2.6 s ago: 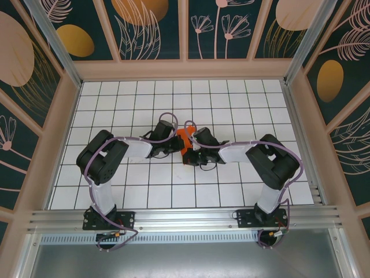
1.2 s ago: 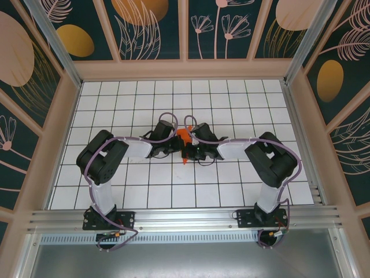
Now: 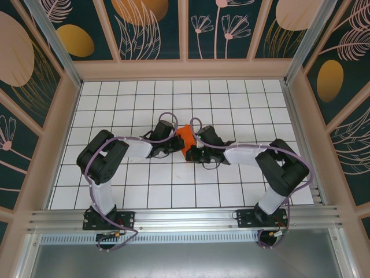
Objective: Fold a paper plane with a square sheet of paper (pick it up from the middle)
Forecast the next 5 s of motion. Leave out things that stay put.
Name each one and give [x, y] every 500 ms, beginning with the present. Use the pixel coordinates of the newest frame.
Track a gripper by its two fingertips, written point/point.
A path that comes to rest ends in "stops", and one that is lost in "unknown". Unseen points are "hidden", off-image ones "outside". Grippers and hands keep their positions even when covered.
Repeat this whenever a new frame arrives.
robot's right gripper: [186, 158]/[186, 158] [185, 151]/[185, 151] [185, 152]/[186, 152] [185, 160]/[185, 160] [184, 164]/[185, 164] [183, 159]/[184, 159] [183, 161]/[183, 161] [184, 161]/[185, 161] [201, 143]/[202, 143] [192, 142]/[192, 143] [187, 146]/[187, 146]

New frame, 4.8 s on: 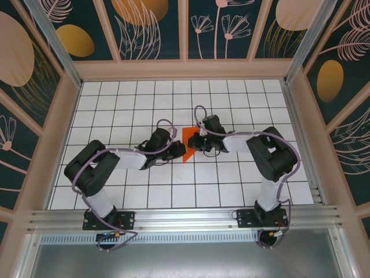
orange folded paper: [191, 141] [190, 142] [189, 141] [190, 135] [193, 129] [191, 140] [189, 144] stops
robot's left gripper: [186, 150]/[186, 149] [185, 153]/[186, 152] [185, 153]/[185, 153] [184, 154]/[184, 153] [183, 154]/[184, 154] [184, 153]/[185, 153] [184, 157]/[184, 157] stops
robot's right gripper: [188, 145]/[188, 145] [186, 145]/[186, 145] [185, 147]/[185, 147] [184, 142]/[185, 142] [189, 130]/[190, 130] [185, 148]/[186, 148] [184, 148]/[185, 148] [183, 149]/[183, 149] [184, 149]/[184, 149] [190, 133]/[190, 133] [197, 122]/[197, 122]

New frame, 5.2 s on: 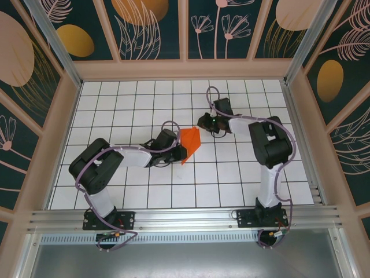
orange folded paper: [190, 143] [190, 143] [190, 143] [191, 142] [192, 142] [192, 141] [191, 141] [191, 138] [191, 131] [187, 123] hidden
robot's left gripper: [183, 154]/[186, 154] [165, 135]/[180, 131] [157, 139]/[173, 133] [155, 139]/[171, 133] [155, 139]/[172, 133] [156, 140]/[172, 133] [156, 140]/[172, 133] [158, 140]/[173, 134] [169, 136]/[181, 131] [179, 133]/[183, 130] [181, 131]/[181, 131]
robot's right gripper: [198, 124]/[200, 125] [189, 134]/[194, 137] [188, 135]/[192, 138] [189, 136]/[194, 139] [191, 134]/[196, 138] [191, 133]/[197, 136] [187, 134]/[191, 136] [186, 140]/[186, 140] [189, 124]/[189, 125] [185, 122]/[185, 122] [183, 122]/[185, 124]

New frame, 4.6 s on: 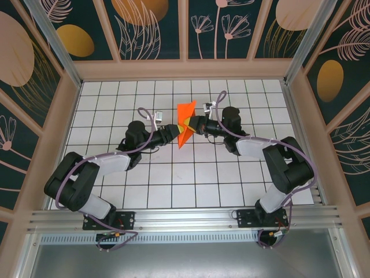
orange folded paper: [186, 122] hidden hidden hidden hidden [166, 136] [173, 141] [180, 145] stops
robot's left gripper: [180, 132]/[183, 129] [180, 131]/[181, 131] [162, 124]/[162, 124] [160, 139]/[165, 139] [166, 127]/[180, 124] [126, 129]/[144, 120] [116, 137]/[133, 127] [120, 138]/[137, 129] [126, 138]/[143, 129] [129, 140]/[145, 131] [135, 141]/[149, 131]
robot's right gripper: [184, 122]/[185, 122] [184, 119]/[187, 124] [208, 122]/[220, 128] [217, 128]/[229, 135] [208, 133]/[219, 138] [168, 136]/[174, 137] [158, 142]/[164, 143] [179, 154]/[184, 152] [174, 139]/[181, 139] [167, 138]/[174, 139] [175, 141]/[181, 142]

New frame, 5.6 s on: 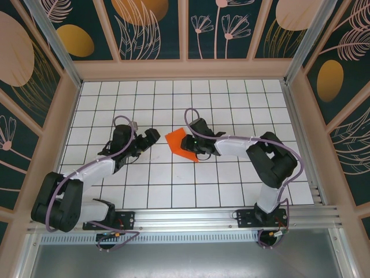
robot's left gripper: [147, 145]/[158, 135] [161, 151]/[172, 142] [170, 150]/[176, 143] [174, 150]/[179, 145] [177, 147]/[177, 147] [177, 146]/[177, 146] [177, 145]/[178, 145] [178, 145]/[178, 145] [177, 144]/[177, 144] [174, 141]/[177, 137] [159, 137]/[163, 131]
robot's right gripper: [184, 145]/[189, 146] [187, 146]/[191, 148] [188, 145]/[192, 148] [188, 145]/[192, 148] [188, 140]/[196, 142] [186, 151]/[195, 145] [183, 155]/[189, 147] [181, 152]/[185, 146] [182, 149]/[184, 146] [182, 149]/[182, 148] [179, 152]/[179, 152]

